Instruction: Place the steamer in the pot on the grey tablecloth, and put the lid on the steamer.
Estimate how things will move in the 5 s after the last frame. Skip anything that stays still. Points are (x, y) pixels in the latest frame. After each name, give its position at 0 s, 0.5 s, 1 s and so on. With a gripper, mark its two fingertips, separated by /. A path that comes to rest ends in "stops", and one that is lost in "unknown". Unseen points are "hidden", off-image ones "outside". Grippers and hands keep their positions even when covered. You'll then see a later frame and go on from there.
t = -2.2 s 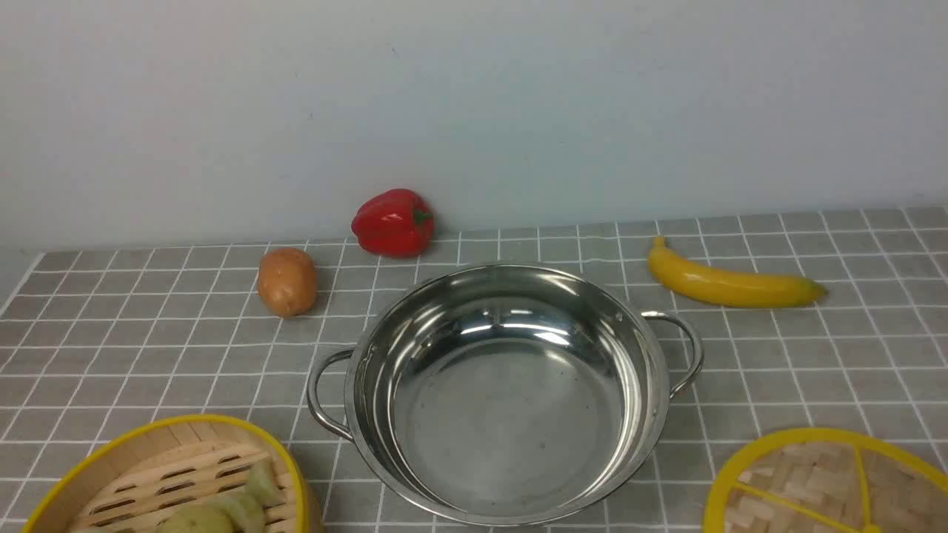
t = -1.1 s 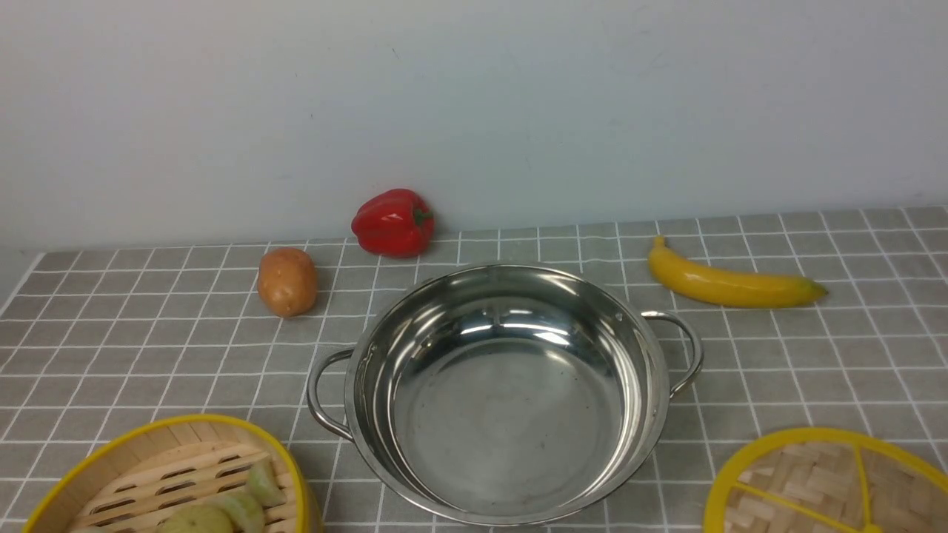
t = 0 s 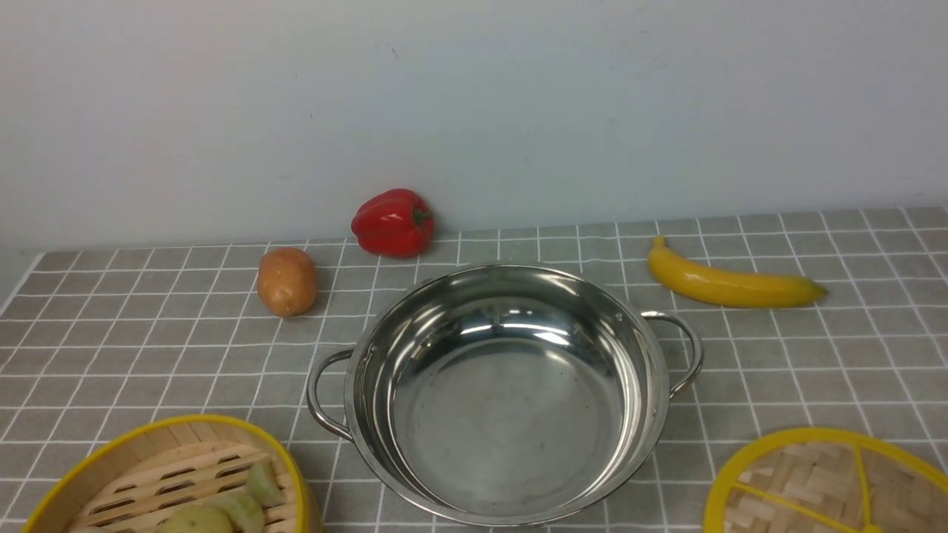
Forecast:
robot's left gripper: outside outside outside outside/(2, 503) outside (223, 464)/(250, 470) (229, 520)/(259, 532) (283, 505)/(314, 507) (300, 517)/(330, 516) outside/(326, 532) outside

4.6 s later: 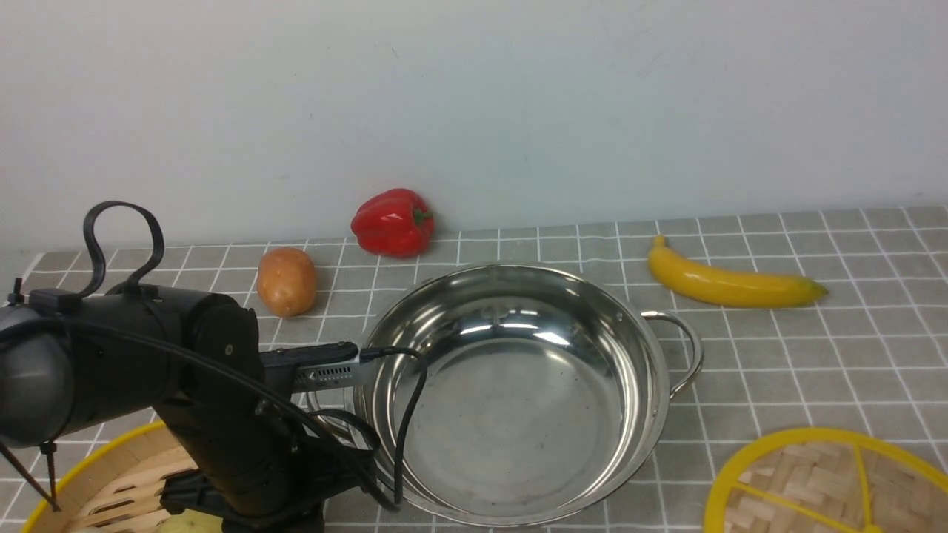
bamboo steamer with dumplings: (169, 521) (154, 519) (114, 513) (86, 455) (195, 350) (341, 319) (408, 345) (475, 372) (511, 391) stops
robot's left gripper: outside/(323, 532) outside outside (196, 500)/(202, 500) (289, 332)/(295, 333) (494, 378)/(498, 382) (531, 394)/(535, 400) (552, 439)/(555, 446) (568, 458)/(572, 464) stops

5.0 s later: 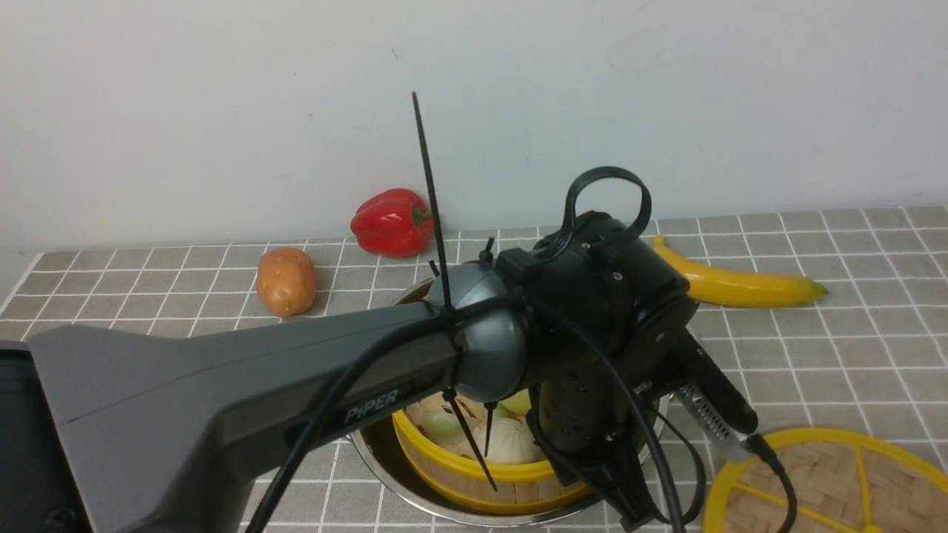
robot's left gripper: (573, 463)/(576, 469) (551, 429)/(582, 480) (557, 345)/(595, 401) (555, 267)/(583, 302) (554, 170)/(572, 190) (316, 18)/(342, 32) (52, 405)/(83, 405) outside outside stops

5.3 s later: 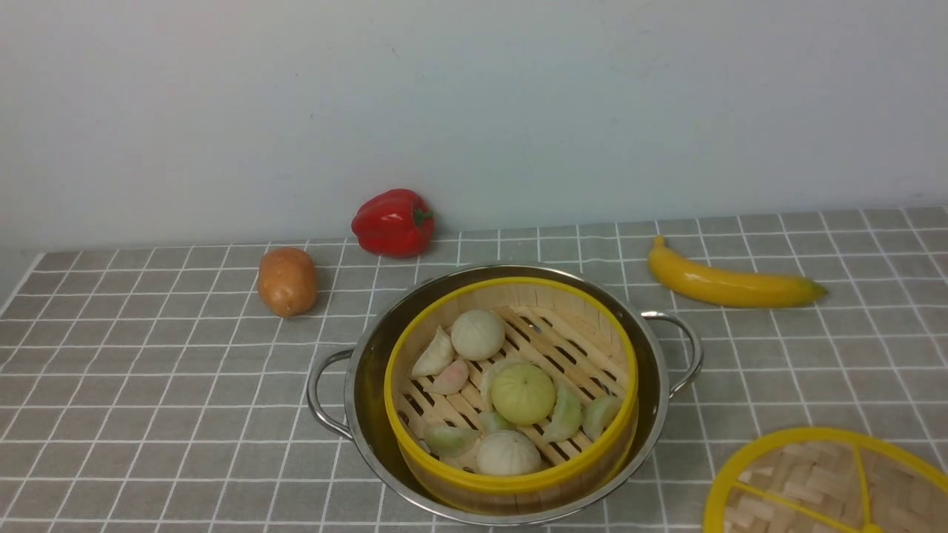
woven lid with yellow rim: (847, 521) (847, 521) (847, 521) (847, 521) (844, 523) (842, 525) (844, 484) (827, 369) (725, 310) (548, 300) (491, 306)
robot's right gripper: outside outside (946, 500)/outside (871, 526)/(901, 520) outside/(874, 532) outside (897, 490)/(916, 483) (931, 343)/outside (694, 240)/(709, 230) (528, 257)/(534, 240) (500, 276)/(502, 258)

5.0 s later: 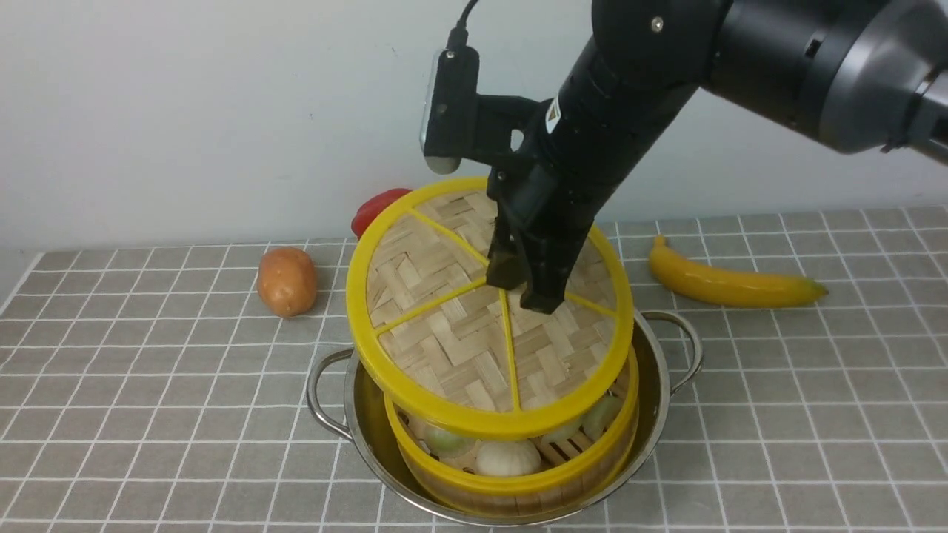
woven lid with yellow rim: (490, 306) (520, 345) (520, 371) (520, 373) (507, 369) (507, 376) (508, 373) (513, 370) (507, 373) stops
robot's right gripper: (501, 279)/(503, 261) (533, 288)/(538, 269) (519, 335)/(523, 316) (523, 345)/(524, 327) (508, 337)/(509, 319) (500, 343)/(499, 325) (502, 338)/(502, 320) (510, 335)/(511, 318) (502, 338)/(503, 321) stops

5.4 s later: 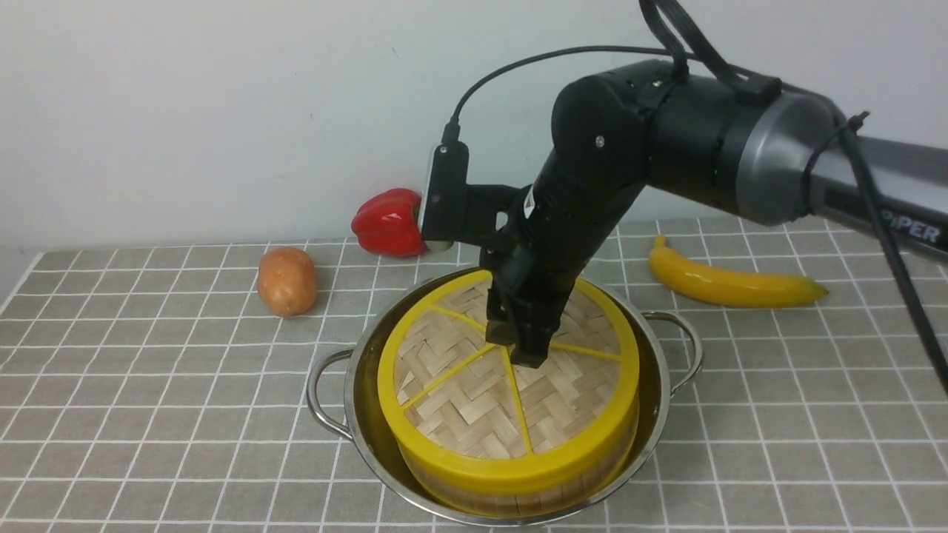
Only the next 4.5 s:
robot's right gripper: (498, 338)/(502, 308) (543, 155)/(548, 143) outside outside (939, 291)/outside outside outside outside stops

